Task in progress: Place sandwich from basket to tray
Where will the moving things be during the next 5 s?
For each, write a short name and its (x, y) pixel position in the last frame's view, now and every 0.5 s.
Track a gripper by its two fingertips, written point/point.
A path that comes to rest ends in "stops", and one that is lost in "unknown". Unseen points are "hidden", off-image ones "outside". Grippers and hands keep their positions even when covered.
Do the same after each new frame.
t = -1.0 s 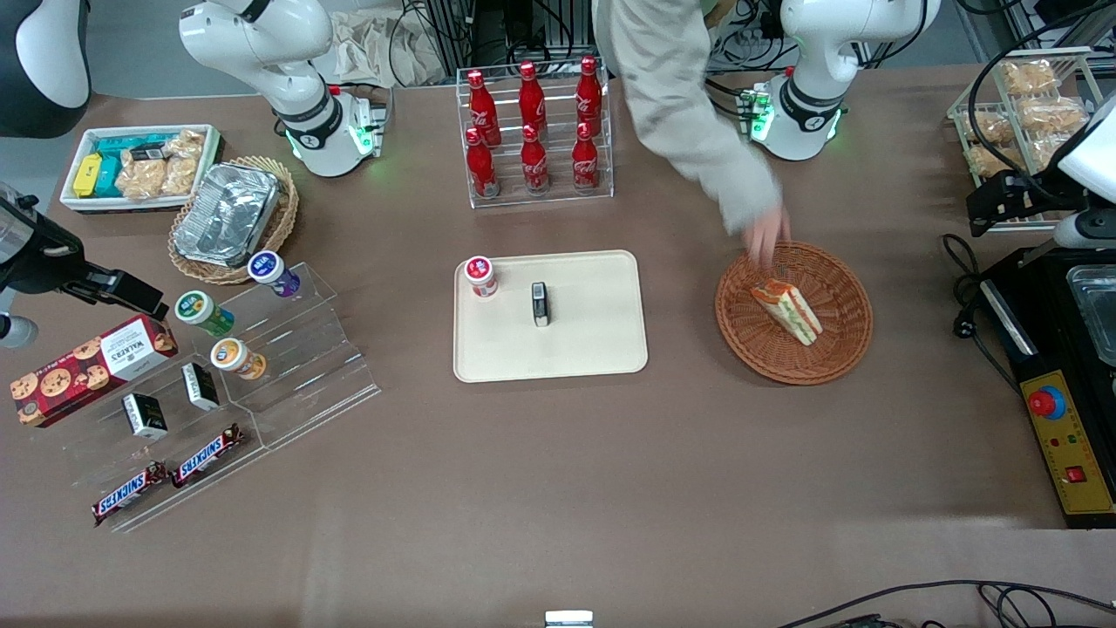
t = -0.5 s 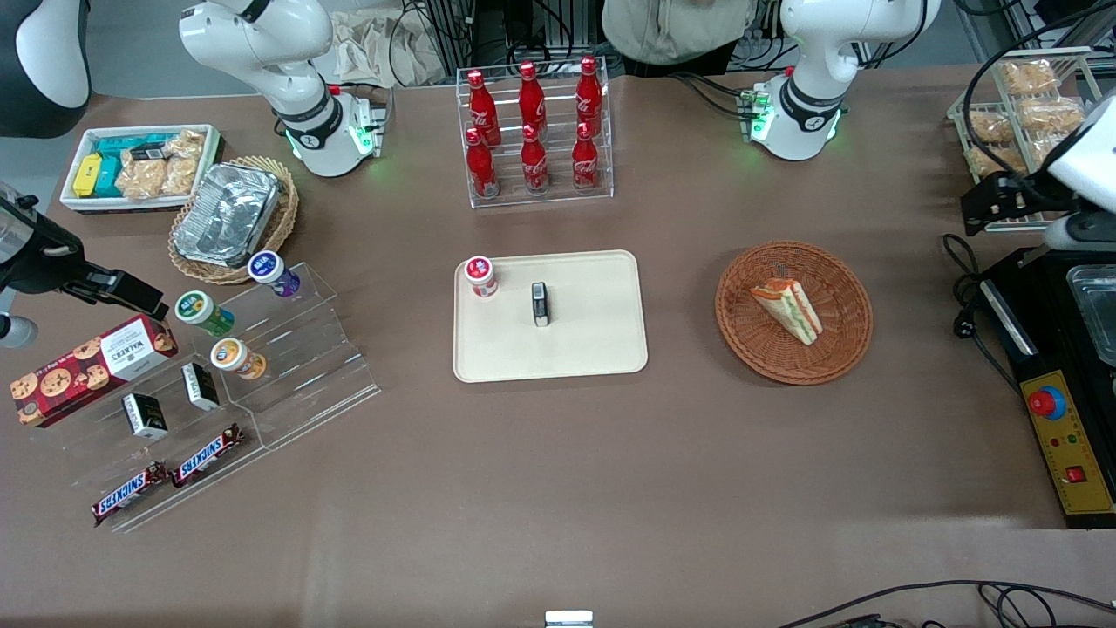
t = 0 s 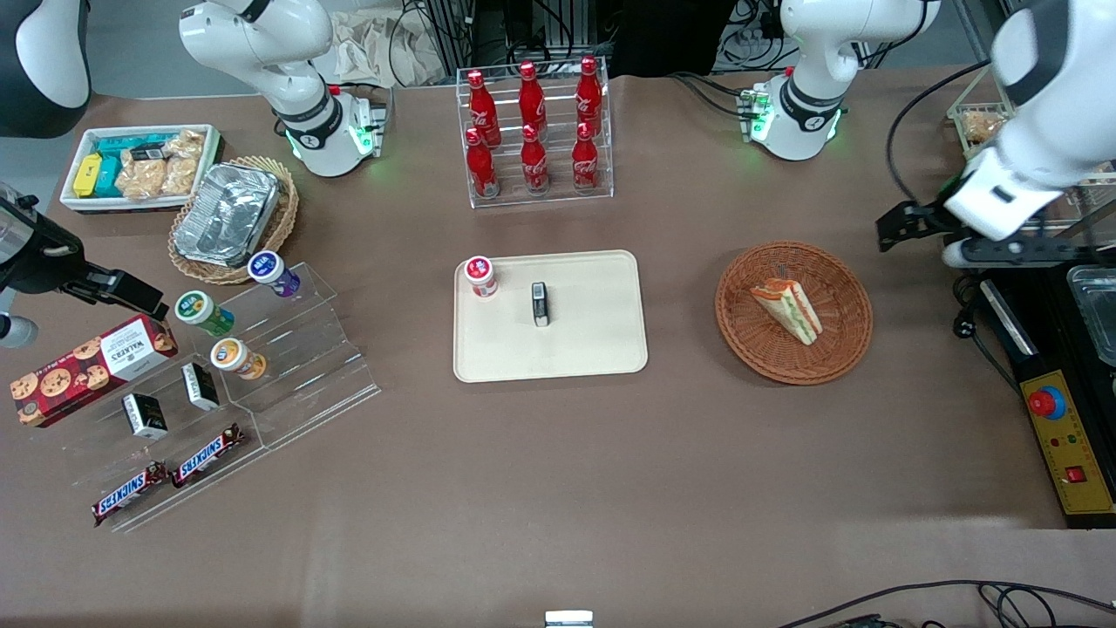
wrapped triangular sandwich: (788, 310) (788, 310) (788, 310) (788, 310) (789, 309) (792, 304) (799, 296) (806, 291) (775, 283) (724, 294) (673, 305)
gripper: (881, 247)/(942, 246) (817, 259)/(866, 244) (793, 288)/(834, 267) (782, 309)/(819, 286) (769, 313)/(804, 290) (781, 309)/(791, 301) (796, 295)/(803, 289) (804, 289)/(810, 284) (773, 275)/(780, 271) (721, 265)/(728, 262) (658, 282)/(665, 280)

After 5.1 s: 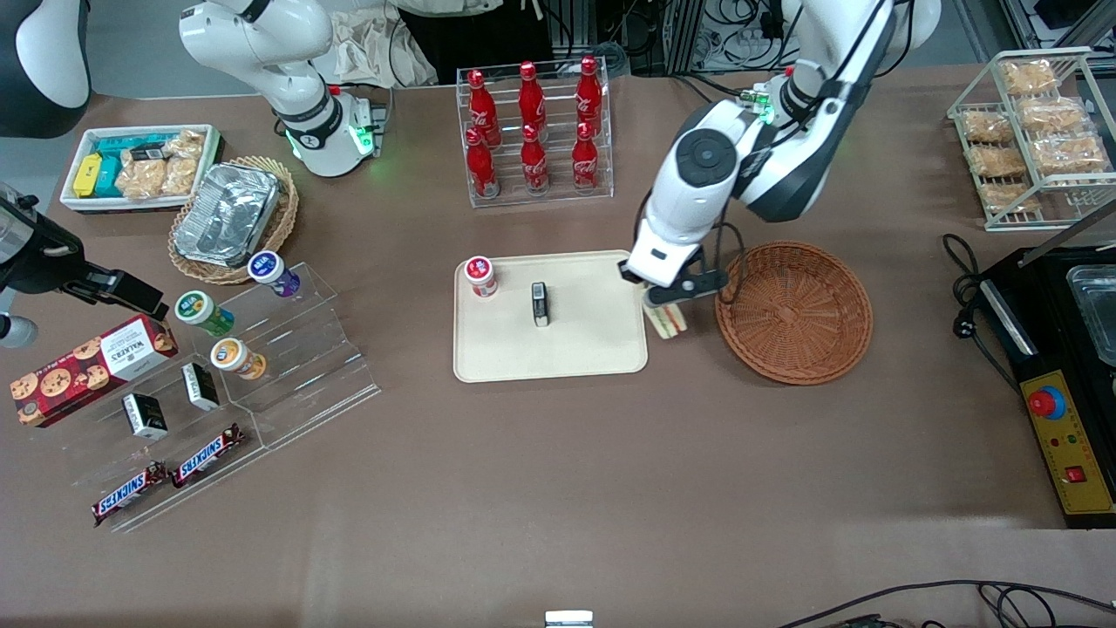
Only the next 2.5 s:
wrapped triangular sandwich: (663, 307) (618, 317) (609, 321) stops
gripper: (645, 285)/(653, 283) (595, 299)/(603, 298) (595, 304)/(606, 303) (636, 309)/(681, 300) (775, 275)/(831, 267) (882, 237)/(947, 233)

